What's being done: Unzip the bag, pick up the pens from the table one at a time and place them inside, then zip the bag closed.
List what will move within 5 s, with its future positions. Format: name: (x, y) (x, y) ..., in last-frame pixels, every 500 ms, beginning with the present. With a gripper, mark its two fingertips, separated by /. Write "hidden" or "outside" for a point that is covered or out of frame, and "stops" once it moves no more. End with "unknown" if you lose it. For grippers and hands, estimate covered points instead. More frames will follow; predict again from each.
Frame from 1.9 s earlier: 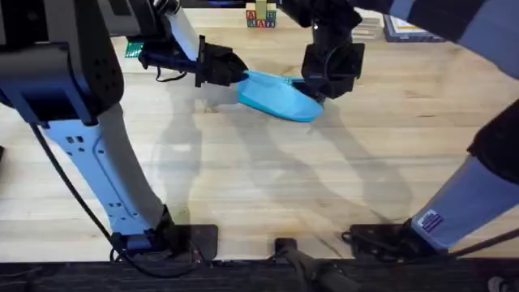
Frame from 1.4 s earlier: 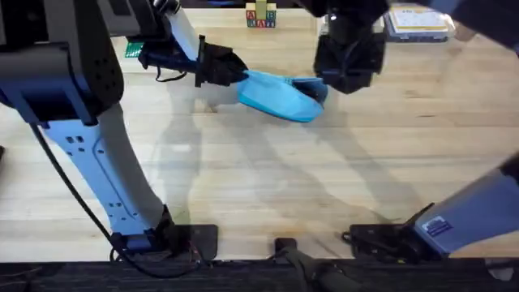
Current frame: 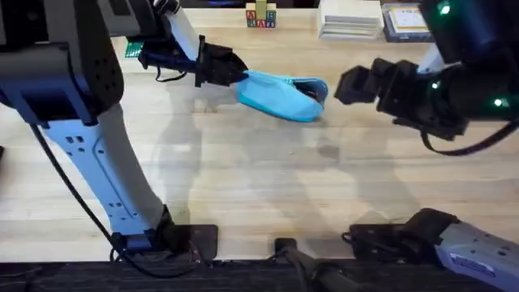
robot's right gripper: (350, 97)/(398, 115) (323, 67)/(365, 87) (305, 57)/(340, 80) (287, 63)/(316, 85) (276, 76)/(303, 96) (273, 71)/(298, 93) (269, 66)/(293, 90) (264, 52)/(287, 77) (270, 14)/(293, 47) (277, 47)/(303, 72) (292, 78)/(322, 97)

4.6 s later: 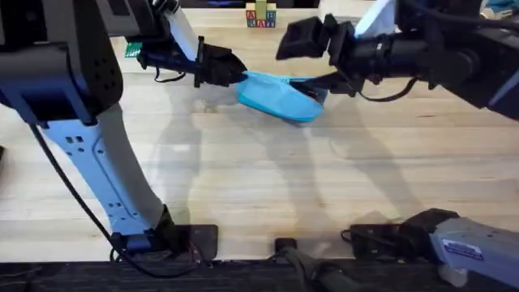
robot's right gripper: (281, 55)/(308, 79) (291, 81)/(321, 99) (282, 76)/(310, 96) (274, 69)/(298, 93) (265, 60)/(287, 87) (265, 59)/(286, 86) (268, 37)/(290, 68) (269, 19)/(292, 50) (280, 44)/(311, 58) (293, 45)/(331, 45) (314, 45)/(357, 28)

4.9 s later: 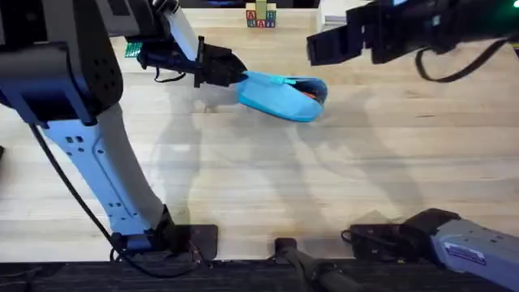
robot's right gripper: (311, 50)/(352, 37) (294, 50)/(334, 20) (273, 68)/(300, 31) (276, 80)/(295, 41) (276, 99)/(289, 62) (276, 100)/(289, 62) (275, 105)/(286, 69) (274, 104)/(286, 69) (270, 100)/(281, 67) (268, 99)/(277, 71) (268, 94)/(275, 72)

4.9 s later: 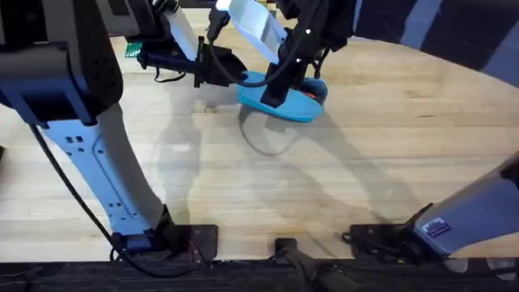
blue zippered pencil bag: (282, 97) (282, 97) (282, 97) (282, 97) (282, 97) (282, 97) (285, 99) (289, 103) stops
robot's right gripper: (268, 95)/(276, 71) (268, 90)/(274, 73) (268, 86)/(272, 72) (272, 86)/(276, 74) (272, 80)/(273, 78) (273, 79)/(273, 79) (280, 84)/(280, 83) (288, 87)/(289, 87) (296, 87)/(297, 87) (315, 92)/(315, 91) (336, 100)/(337, 100)

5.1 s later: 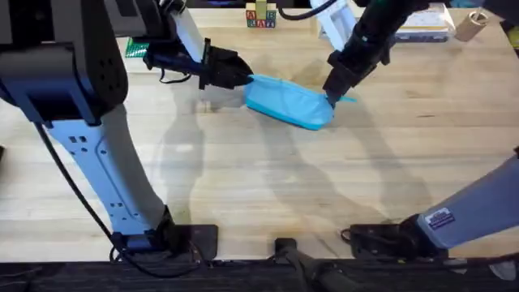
robot's left gripper: (252, 74)/(252, 74) (252, 73)/(252, 73) (252, 73)/(252, 73) (252, 73)/(252, 73) (251, 74)/(251, 74) (251, 74)/(251, 74) (251, 74)/(251, 74) (251, 74)/(251, 74) (251, 74)/(251, 74) (247, 60)/(248, 85) (247, 61)/(247, 90)
robot's right gripper: (335, 97)/(335, 97) (341, 114)/(341, 114) (349, 109)/(349, 109) (355, 99)/(355, 99) (385, 94)/(385, 94) (417, 89)/(417, 89) (440, 83)/(440, 83) (387, 87)/(387, 87) (355, 98)/(396, 86) stops

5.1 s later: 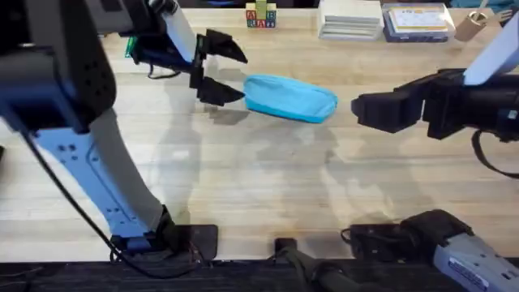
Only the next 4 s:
robot's left gripper: (246, 59)/(245, 90) (235, 36)/(234, 79) (216, 30)/(229, 69) (204, 45)/(230, 59) (192, 60)/(224, 69) (191, 89)/(226, 98) (199, 105)/(236, 115) (212, 113)/(252, 125) (213, 124)/(252, 133)
robot's right gripper: (354, 98)/(396, 86) (354, 98)/(396, 86) (354, 98)/(396, 86) (354, 98)/(396, 86) (354, 100)/(396, 87) (355, 116)/(395, 104) (346, 137)/(382, 116) (353, 141)/(392, 117) (352, 139)/(390, 118)

